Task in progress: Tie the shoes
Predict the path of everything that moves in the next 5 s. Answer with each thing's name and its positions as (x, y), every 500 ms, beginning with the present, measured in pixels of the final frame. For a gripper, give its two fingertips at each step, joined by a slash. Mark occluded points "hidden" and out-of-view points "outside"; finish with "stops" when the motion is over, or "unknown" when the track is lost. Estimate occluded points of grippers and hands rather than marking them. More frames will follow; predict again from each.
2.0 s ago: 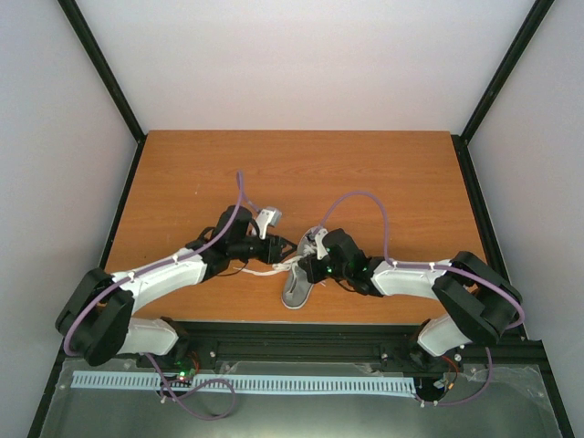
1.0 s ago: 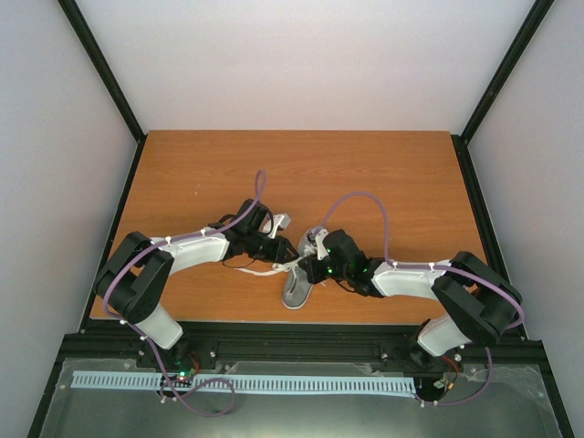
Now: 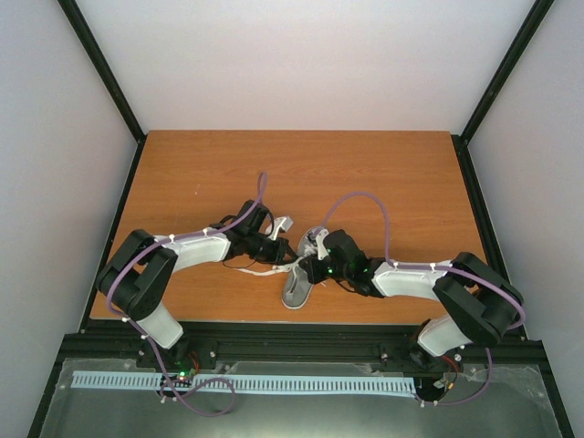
white shoelace: (288, 266) (290, 264) (290, 264) (291, 264) (291, 264) (294, 264) (297, 263) stops
robot's right gripper: (300, 263)/(300, 263) (304, 260)/(314, 255) (282, 276)/(295, 261) (276, 274)/(290, 258) (288, 262)/(288, 262) (299, 261)/(300, 261) (306, 266)/(306, 266) (312, 268)/(312, 268) (311, 277)/(315, 275) (325, 260)/(337, 258) (317, 273)/(324, 270)

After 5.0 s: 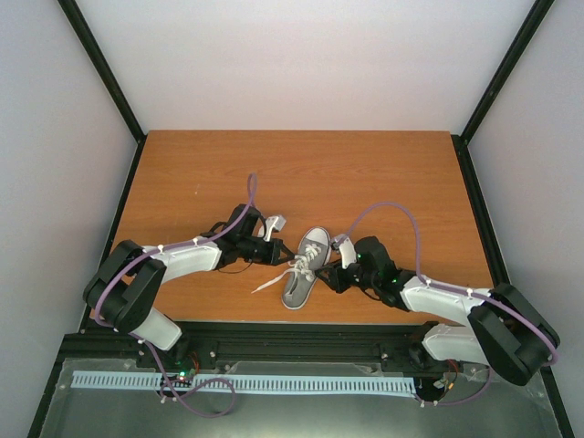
robot's left gripper: (292, 256)/(293, 256) (292, 256)/(293, 256) (290, 252)/(294, 252) (284, 254)/(294, 255) (289, 260)/(295, 259) (294, 260)/(294, 260) (294, 260)/(294, 260) (294, 260)/(294, 260) (292, 261)/(292, 261) (284, 258)/(284, 258) (270, 255)/(270, 255)
robot's right gripper: (315, 272)/(321, 269) (310, 278)/(315, 274) (314, 272)/(314, 272) (326, 278)/(326, 278) (329, 278)/(329, 278) (328, 278)/(332, 277) (312, 276)/(328, 265) (309, 273)/(312, 270) (315, 251)/(315, 251) (324, 251)/(324, 251) (328, 256)/(328, 256)

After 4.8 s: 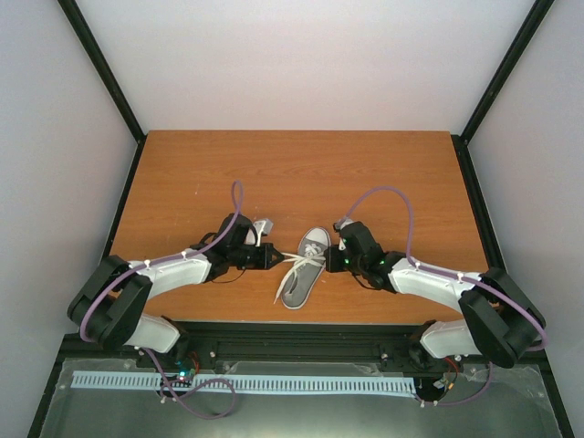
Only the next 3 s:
robot's left gripper: (281, 257)/(282, 257) (270, 256)/(270, 256) (276, 256)/(276, 256) (278, 252)/(279, 252) (259, 237)/(282, 236) (234, 224)/(258, 219) (149, 219)/(172, 198)
robot's right gripper: (325, 253)/(326, 253) (328, 256)/(328, 256) (310, 234)/(310, 234) (308, 237)/(329, 231) (331, 236)/(356, 233) (348, 227)/(373, 228) (404, 195)/(435, 207)

